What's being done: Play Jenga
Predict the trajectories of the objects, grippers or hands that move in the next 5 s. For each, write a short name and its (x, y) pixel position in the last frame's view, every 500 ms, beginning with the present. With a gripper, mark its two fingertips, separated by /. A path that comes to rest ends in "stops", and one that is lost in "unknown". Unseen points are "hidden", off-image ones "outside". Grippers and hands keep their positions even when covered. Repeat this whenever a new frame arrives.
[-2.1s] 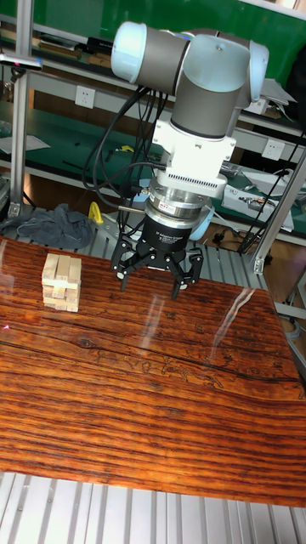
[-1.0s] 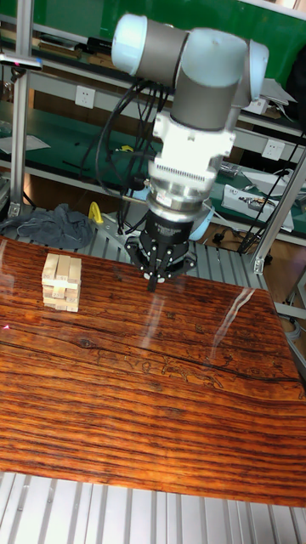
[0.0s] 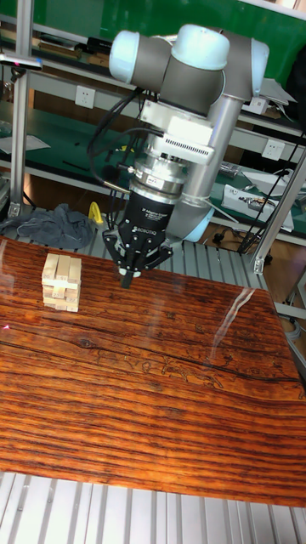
black two-finger gripper: (123, 287)/(127, 288) (121, 284)/(125, 285) (115, 273)/(119, 274) (108, 261)/(112, 262) (99, 257)/(103, 258) (94, 257)/(99, 258) (93, 258)/(99, 259) (87, 261)/(95, 263) (79, 266)/(88, 268) (70, 271)/(82, 274) (65, 274)/(77, 277)

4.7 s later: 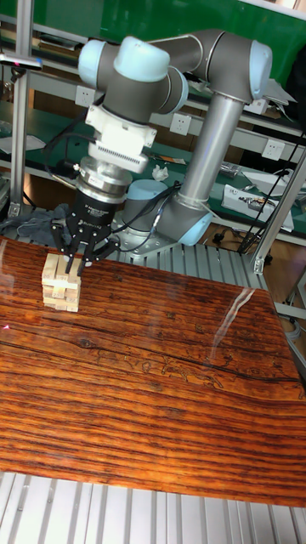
black two-finger gripper: (67, 273)/(79, 276) (63, 275)/(76, 277) (60, 282)/(72, 284) (57, 288)/(70, 291) (54, 293)/(70, 295) (52, 297)/(70, 300) (49, 297)/(68, 300) stops

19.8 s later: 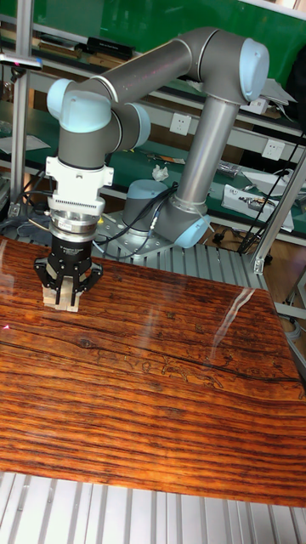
black two-finger gripper: (57, 304)/(73, 306) (57, 303)/(72, 305) (56, 302)/(72, 303) (56, 301)/(71, 302) (55, 300)/(70, 302) (54, 299)/(69, 301) (55, 299)/(69, 301) (56, 299)/(69, 301) (54, 302)/(72, 304) (57, 305)/(79, 307) (56, 304)/(78, 306)

